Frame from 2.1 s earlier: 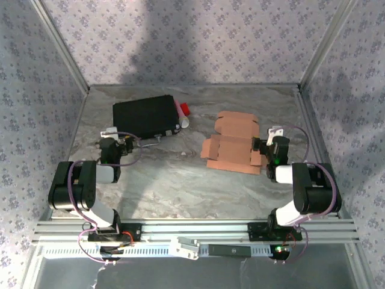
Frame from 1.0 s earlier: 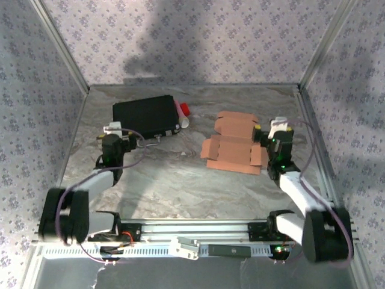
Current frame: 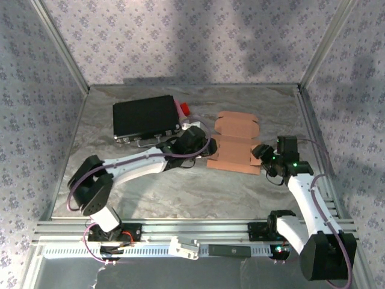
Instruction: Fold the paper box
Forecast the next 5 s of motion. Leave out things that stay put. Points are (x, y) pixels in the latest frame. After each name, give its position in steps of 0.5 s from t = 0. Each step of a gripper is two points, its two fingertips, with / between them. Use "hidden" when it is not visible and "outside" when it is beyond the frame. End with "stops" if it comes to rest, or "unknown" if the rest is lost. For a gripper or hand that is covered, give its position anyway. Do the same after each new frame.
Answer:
brown cardboard box: (233, 143) (233, 143) (233, 143) (233, 142) (233, 140) (233, 139) (233, 138) (233, 138) (237, 134) (244, 128) (245, 128)
robot's left gripper: (202, 147)/(213, 145) (207, 160)/(215, 153) (208, 161)/(213, 154) (208, 157)/(211, 153) (209, 153)/(209, 152) (209, 149)/(209, 149) (209, 148)/(209, 148) (210, 149)/(210, 149) (212, 149)/(212, 149) (196, 138)/(204, 131) (157, 143)/(166, 136)
robot's right gripper: (255, 152)/(263, 163) (254, 148)/(262, 159) (253, 150)/(261, 160) (252, 150)/(260, 161) (250, 152)/(258, 162) (239, 165)/(246, 178) (235, 156)/(240, 169) (234, 154)/(237, 164) (236, 153)/(236, 153) (245, 131)/(245, 131) (245, 117)/(245, 118)

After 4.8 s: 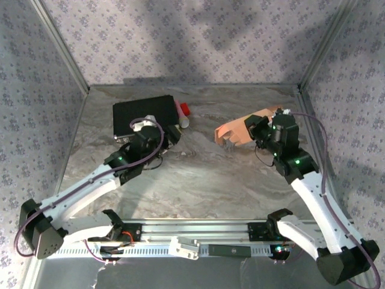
brown cardboard box: (247, 126) (241, 133) (230, 147) (221, 151) (219, 149) (218, 148) (218, 150) (216, 155) (214, 160) (209, 161) (213, 165)
robot's left gripper: (169, 137)/(177, 130) (149, 146)/(159, 140) (146, 147)/(155, 142) (162, 162)/(168, 159) (182, 154)/(185, 152) (189, 149)/(192, 147) (197, 148)/(200, 146) (196, 148)/(200, 146) (170, 159)/(176, 155) (150, 172)/(158, 168) (155, 172)/(162, 169)
robot's right gripper: (246, 119)/(246, 119) (239, 130)/(239, 130) (223, 123)/(223, 123) (218, 126)/(219, 126) (221, 123)/(221, 124) (223, 125)/(223, 126) (224, 121)/(224, 122) (224, 122)/(224, 123) (211, 134)/(211, 134) (202, 139)/(202, 139) (202, 143)/(202, 143)

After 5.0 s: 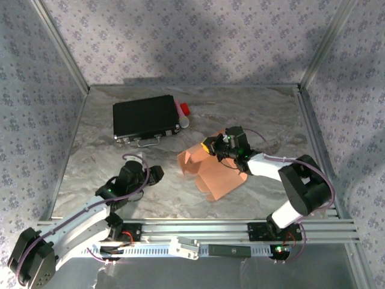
brown cardboard box: (213, 165) (213, 161) (207, 152) (200, 149) (201, 151) (200, 150) (201, 149) (202, 148) (201, 146) (199, 145) (196, 144)
robot's left gripper: (154, 172)/(162, 169) (165, 170)/(171, 170) (166, 161)/(172, 161) (153, 161)/(160, 161) (157, 164)/(163, 164) (163, 160)/(169, 161) (171, 158)/(176, 161) (176, 156)/(181, 158) (181, 155)/(186, 157) (177, 151)/(184, 153) (173, 149)/(180, 152)
robot's right gripper: (202, 143)/(202, 143) (203, 140)/(203, 141) (198, 135)/(198, 135) (192, 133)/(192, 134) (195, 136)/(195, 136) (193, 135)/(193, 135) (192, 134)/(192, 134) (193, 132)/(193, 133) (191, 132)/(191, 133) stops

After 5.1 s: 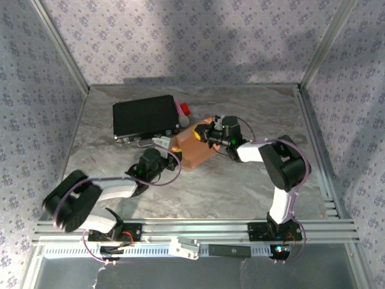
brown cardboard box: (195, 144) (205, 161) (209, 162) (210, 158) (210, 155) stops
robot's left gripper: (172, 148)/(180, 151) (164, 152)/(172, 153) (168, 158)/(174, 160) (179, 158)/(184, 160) (185, 156)/(190, 159) (183, 152)/(190, 155) (184, 152)/(191, 155) (185, 150)/(193, 153) (185, 149)/(191, 150) (185, 147)/(190, 148) (187, 146)/(188, 146)
robot's right gripper: (192, 130)/(192, 131) (199, 144)/(199, 144) (201, 139)/(201, 140) (202, 138)/(202, 138) (203, 137)/(203, 137) stops

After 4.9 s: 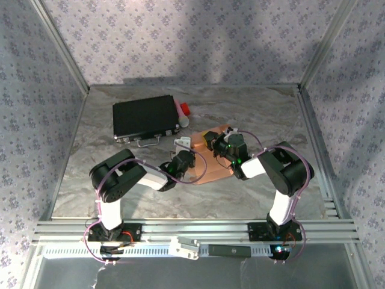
brown cardboard box: (209, 155) (206, 155) (197, 155) (195, 160) stops
robot's left gripper: (187, 146)/(188, 146) (183, 146)/(184, 146) (174, 144)/(175, 144) (172, 148)/(173, 148) stops
robot's right gripper: (202, 135)/(202, 135) (203, 132)/(205, 140) (226, 125)/(230, 134) (213, 127)/(221, 135) (205, 131)/(217, 140) (205, 131)/(217, 138) (208, 126)/(220, 134) (195, 131)/(207, 138) (210, 142)/(221, 149) (209, 152)/(219, 157) (207, 148)/(216, 153)

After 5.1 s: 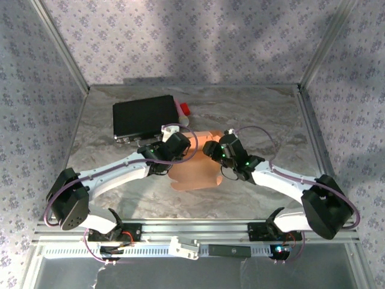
brown cardboard box: (196, 161) (195, 161) (191, 155) (188, 154) (186, 154) (183, 154) (184, 155) stops
robot's left gripper: (172, 147)/(173, 147) (172, 148)/(173, 148) (170, 142)/(170, 142) (169, 138)/(169, 138) (172, 137)/(172, 137) (171, 137)/(172, 137) (171, 137)/(171, 137) (171, 138)/(171, 138) (172, 138)/(172, 138) (171, 139)/(171, 140) (169, 140)/(169, 140)
robot's right gripper: (206, 146)/(214, 151) (197, 147)/(205, 150) (218, 127)/(225, 129) (231, 128)/(234, 130) (220, 137)/(221, 137) (215, 137)/(217, 136) (215, 137)/(217, 136) (209, 138)/(211, 136) (205, 139)/(210, 137) (203, 138)/(209, 136) (205, 134)/(206, 134)

